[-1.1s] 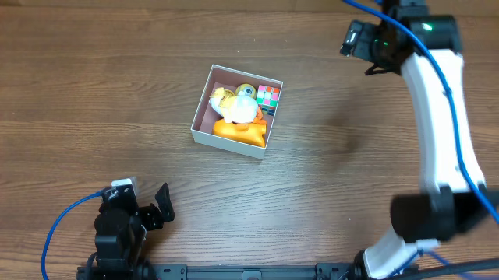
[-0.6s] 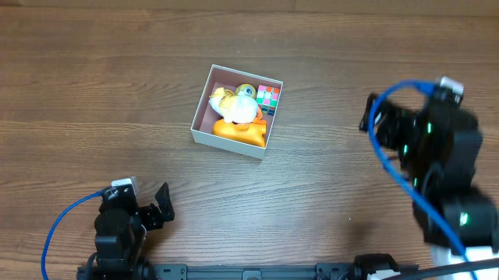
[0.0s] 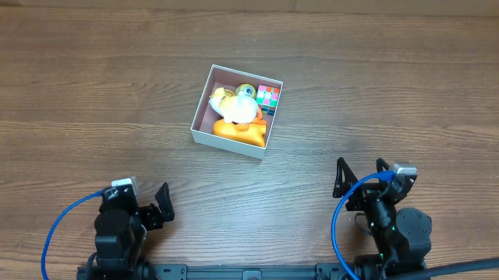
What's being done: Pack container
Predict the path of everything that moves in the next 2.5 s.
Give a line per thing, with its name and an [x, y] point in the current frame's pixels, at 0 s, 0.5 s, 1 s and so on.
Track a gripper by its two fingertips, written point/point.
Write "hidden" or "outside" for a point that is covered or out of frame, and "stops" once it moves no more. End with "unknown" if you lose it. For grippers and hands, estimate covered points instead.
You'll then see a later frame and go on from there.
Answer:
robot's right gripper: [340, 160]/[377, 161] [335, 171]/[371, 171] [332, 178]/[367, 179] stops

